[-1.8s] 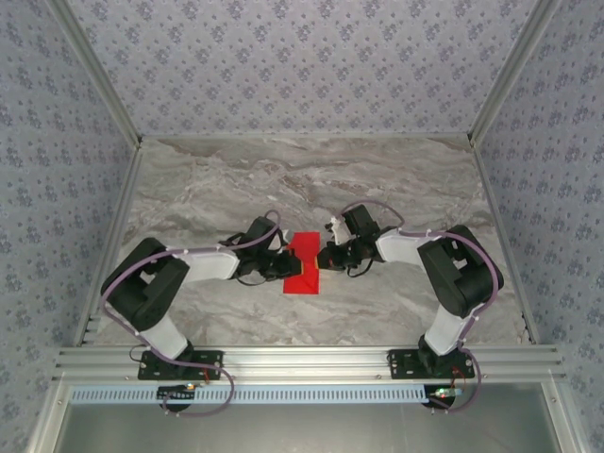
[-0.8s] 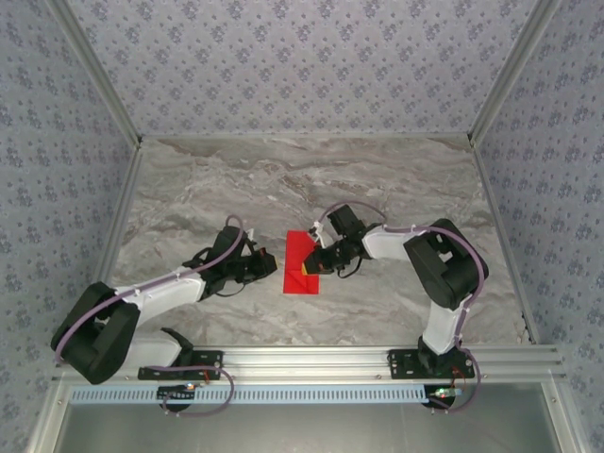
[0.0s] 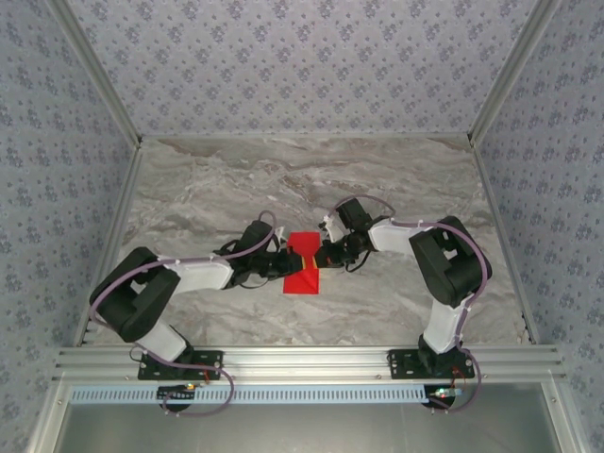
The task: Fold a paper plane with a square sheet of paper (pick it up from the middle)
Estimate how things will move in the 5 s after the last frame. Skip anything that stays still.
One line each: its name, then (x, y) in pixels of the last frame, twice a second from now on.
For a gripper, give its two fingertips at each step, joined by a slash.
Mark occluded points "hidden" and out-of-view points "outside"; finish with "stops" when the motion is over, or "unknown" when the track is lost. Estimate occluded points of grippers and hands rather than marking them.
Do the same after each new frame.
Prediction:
robot's right gripper: (314, 266)/(315, 266) (315, 263)/(315, 263) (315, 264)/(315, 264) (316, 264)/(316, 264) (316, 264)/(316, 264) (316, 264)/(316, 264) (315, 264)/(318, 264) (317, 265)/(318, 265) (311, 282)/(312, 282) (313, 286)/(313, 286) (315, 289)/(315, 289)

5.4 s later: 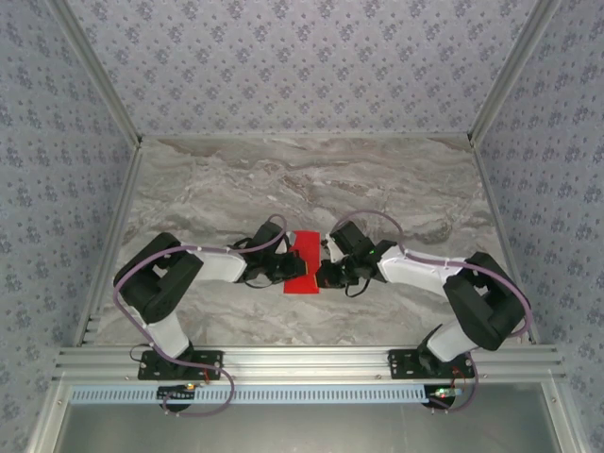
robot's left gripper: (305, 272)/(305, 272) (305, 272)/(305, 272) (294, 258)/(294, 258) (288, 249)/(289, 249) (307, 265)/(307, 265) (303, 271)/(303, 271) (287, 257)/(287, 257) (293, 246)/(293, 246) (296, 265)/(296, 265) stops
robot's right gripper: (317, 284)/(317, 284) (315, 285)/(315, 285) (316, 286)/(316, 286) (316, 286)/(316, 286) (316, 286)/(316, 286) (316, 287)/(316, 287) (314, 286)/(315, 286) (315, 285)/(316, 285) (315, 286)/(315, 286) (306, 278)/(306, 278) (314, 286)/(315, 286)

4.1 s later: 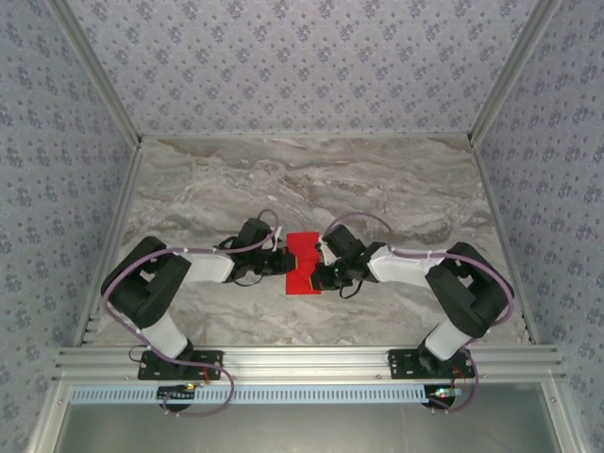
red paper sheet: (304, 263) (304, 263) (304, 263) (304, 262) (304, 262) (304, 262) (304, 262) (304, 262) (304, 260) (301, 253) (260, 223)
robot's left gripper: (296, 265)/(296, 265) (296, 266)/(296, 266) (295, 266)/(295, 266) (294, 257)/(304, 254) (270, 257)/(293, 247) (280, 264)/(301, 250) (295, 266)/(305, 257) (299, 265)/(305, 260) (302, 259)/(304, 258) (299, 243)/(299, 243) (273, 227)/(273, 227)
robot's right gripper: (313, 286)/(313, 286) (306, 279)/(306, 279) (319, 290)/(319, 290) (329, 270)/(335, 271) (315, 262)/(324, 265) (315, 259)/(317, 260) (318, 259)/(319, 260) (319, 260)/(321, 261) (321, 248)/(333, 252) (337, 244)/(360, 249) (354, 245)/(384, 251)

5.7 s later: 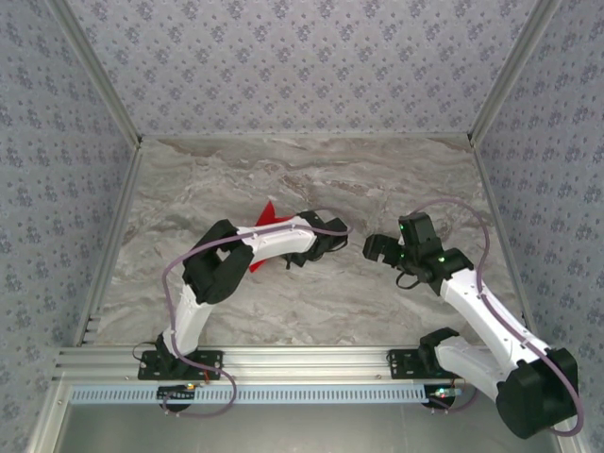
red paper sheet: (269, 234) (277, 248) (277, 249) (283, 251) (298, 256) (313, 260) stops
robot's left gripper: (276, 245)/(277, 246) (291, 239)/(315, 248) (241, 236)/(272, 227) (202, 253)/(228, 233) (200, 256)/(226, 235) (223, 250)/(247, 232) (285, 249)/(298, 242) (302, 253)/(310, 248) (299, 256)/(307, 252) stops
robot's right gripper: (369, 247)/(401, 257) (372, 247)/(403, 258) (336, 244)/(361, 249) (261, 248)/(277, 249) (250, 254)/(265, 255) (292, 272)/(304, 269) (330, 259)/(349, 265) (333, 267)/(350, 276) (329, 278)/(339, 283) (327, 280)/(337, 285) (325, 282)/(332, 285)

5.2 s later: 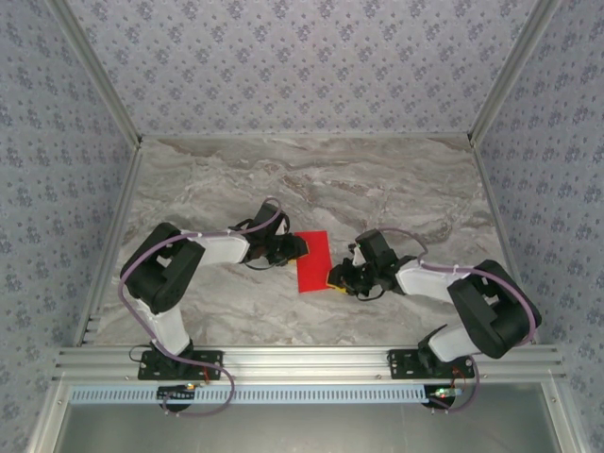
robot's right gripper: (327, 283)/(331, 286) (334, 288)/(334, 288) (334, 289)/(335, 290) (334, 286)/(335, 287) (320, 274)/(321, 275) (315, 273)/(315, 273) (312, 271)/(313, 271) stops

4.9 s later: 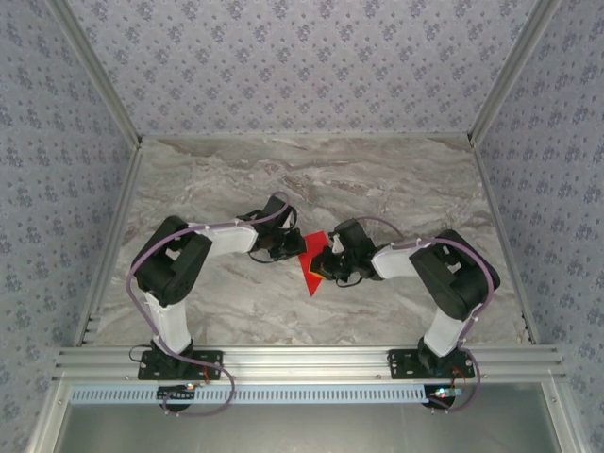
robot's left gripper: (301, 253)/(304, 252) (301, 252)/(304, 251) (283, 250)/(288, 248) (298, 259)/(299, 258) (306, 267)/(306, 267) stops
robot's right gripper: (310, 270)/(310, 271) (309, 270)/(311, 271) (303, 267)/(311, 271) (309, 270)/(312, 271) (311, 271)/(312, 271) (311, 271)/(312, 271) (315, 273)/(315, 273) (313, 286)/(313, 286) (314, 292)/(314, 293) (322, 259)/(322, 259) (324, 266)/(325, 267)

